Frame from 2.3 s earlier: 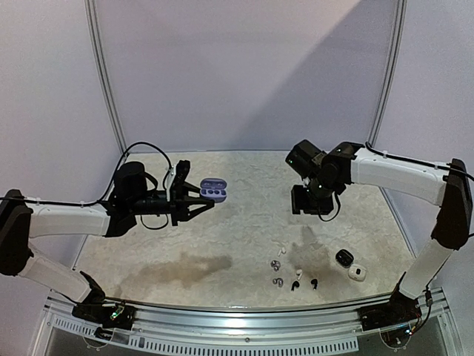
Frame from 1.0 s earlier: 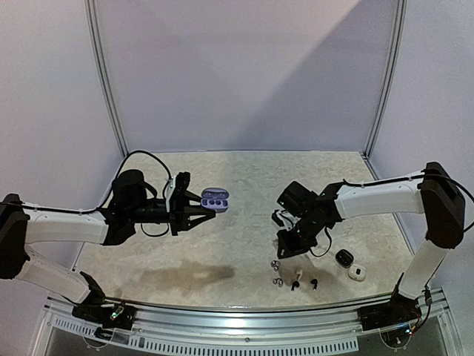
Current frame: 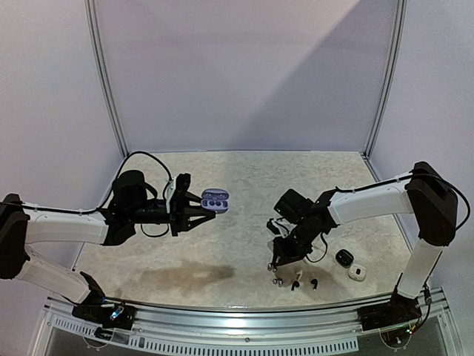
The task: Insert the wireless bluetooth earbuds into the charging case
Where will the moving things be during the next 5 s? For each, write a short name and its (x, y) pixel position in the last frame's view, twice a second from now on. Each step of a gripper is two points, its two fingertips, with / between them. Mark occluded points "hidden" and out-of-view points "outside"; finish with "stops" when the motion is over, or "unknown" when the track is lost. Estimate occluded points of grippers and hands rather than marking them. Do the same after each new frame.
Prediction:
purple charging case: (215, 201) (215, 202) (215, 202) (214, 198) (211, 185) (209, 182) stops
metallic purple clip earbud: (272, 267) (269, 266) (266, 265) (266, 253) (238, 180) (204, 164) (201, 178) (201, 181) stops
robot's left gripper: (214, 206)/(214, 215) (213, 207)/(214, 216) (213, 207)/(214, 216) (213, 205)/(214, 214) (209, 191)/(212, 199) (208, 188)/(211, 194) stops
robot's right gripper: (273, 265)/(279, 264) (269, 268)/(274, 267) (270, 267)/(273, 266) (270, 257)/(273, 256) (246, 186)/(250, 185) (205, 171)/(208, 168) (204, 177)/(207, 174) (205, 182)/(208, 179) stops

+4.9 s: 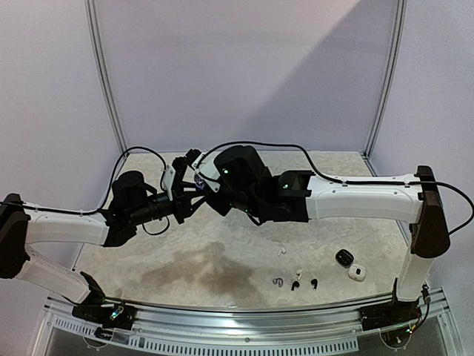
purple charging case: (207, 180) (207, 181) (212, 188) (214, 197) (215, 201) stops
metallic purple clip earbud: (200, 183) (200, 183) (207, 190) (207, 198) (207, 202) (207, 204) stops
robot's left gripper: (205, 188)/(210, 193) (205, 188)/(210, 194) (210, 193)/(213, 200) (214, 205)/(216, 213) stops
robot's right gripper: (205, 186)/(209, 180) (205, 186)/(210, 180) (211, 184)/(217, 175) (207, 199)/(210, 190) (209, 205)/(211, 198) (209, 202)/(211, 195) (209, 204)/(210, 201) (209, 205)/(210, 204) (208, 204)/(208, 203) (207, 206)/(208, 203) (209, 209)/(211, 202)

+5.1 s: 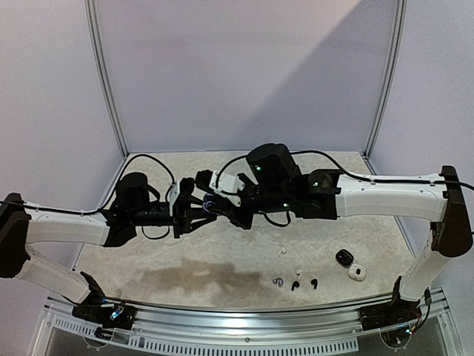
metallic purple clip earbud: (209, 205) (209, 206) (209, 206) (209, 206) (208, 205) (208, 205) (208, 195) (208, 195) (209, 199) (209, 202) (208, 202)
robot's right gripper: (209, 210)/(211, 202) (210, 211)/(212, 202) (212, 211)/(214, 200) (209, 206)/(211, 199) (210, 205)/(211, 201) (210, 203)/(211, 203) (210, 184)/(210, 183) (210, 191)/(210, 190) (212, 195)/(212, 195) (212, 200)/(212, 200) (212, 199)/(212, 199)

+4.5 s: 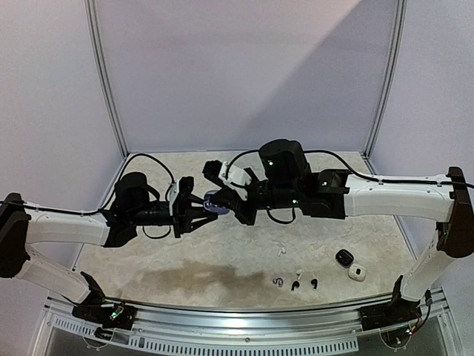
purple charging case: (217, 202) (216, 201) (216, 201) (216, 201) (216, 199) (215, 196) (215, 194) (214, 192) (213, 189) stops
metallic purple clip earbud: (209, 202) (208, 202) (208, 203) (208, 203) (209, 201) (209, 198) (209, 196) (208, 194) (208, 192) stops
robot's left gripper: (216, 207)/(217, 216) (216, 207)/(217, 216) (215, 206)/(217, 215) (215, 206)/(217, 215) (215, 205)/(216, 213) (214, 202)/(216, 210) (214, 200)/(216, 209) (213, 196)/(215, 204) (212, 195)/(215, 203) stops
robot's right gripper: (211, 200)/(211, 200) (212, 199)/(212, 199) (212, 201)/(212, 199) (211, 200)/(212, 198) (211, 200)/(213, 194) (212, 201)/(216, 191) (214, 194)/(218, 185) (218, 184)/(218, 183) (214, 180)/(214, 180) (215, 167)/(215, 167) (214, 173)/(214, 173)

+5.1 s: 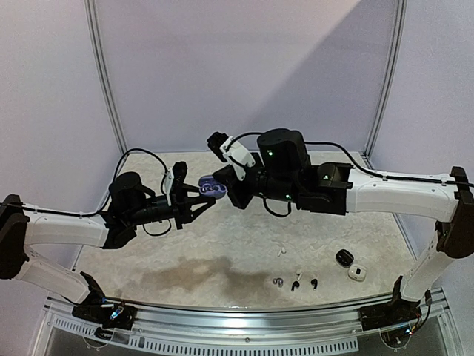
purple charging case: (212, 187) (212, 187) (211, 189) (212, 190) (212, 193) stops
metallic purple clip earbud: (207, 188) (206, 188) (205, 191) (206, 192) (206, 195) stops
robot's left gripper: (211, 193)/(214, 201) (212, 193)/(214, 201) (211, 196)/(214, 203) (211, 196)/(214, 203) (213, 200)/(215, 208) stops
robot's right gripper: (214, 177)/(214, 177) (213, 186)/(213, 186) (212, 189)/(212, 189) (215, 187)/(215, 187) (207, 187)/(209, 181) (204, 198)/(206, 193) (204, 199)/(205, 196) (206, 186)/(209, 178) (265, 214)/(272, 207) (270, 271)/(278, 267) (276, 274)/(281, 272)

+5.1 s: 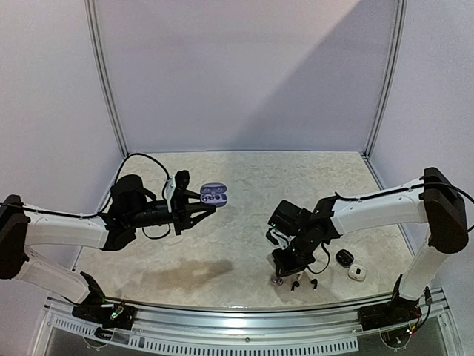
metallic purple clip earbud: (278, 282) (278, 283) (277, 287) (276, 290) (275, 292) (275, 284) (282, 270) (282, 271) (277, 270) stops
robot's right gripper: (277, 275)/(281, 274) (278, 280)/(283, 279) (277, 284)/(282, 283) (275, 288)/(281, 287) (273, 290)/(278, 289) (271, 284)/(274, 283) (286, 268)/(289, 267) (283, 269)/(286, 268) (277, 266)/(285, 264) (271, 261)/(277, 257) (273, 260)/(275, 255)

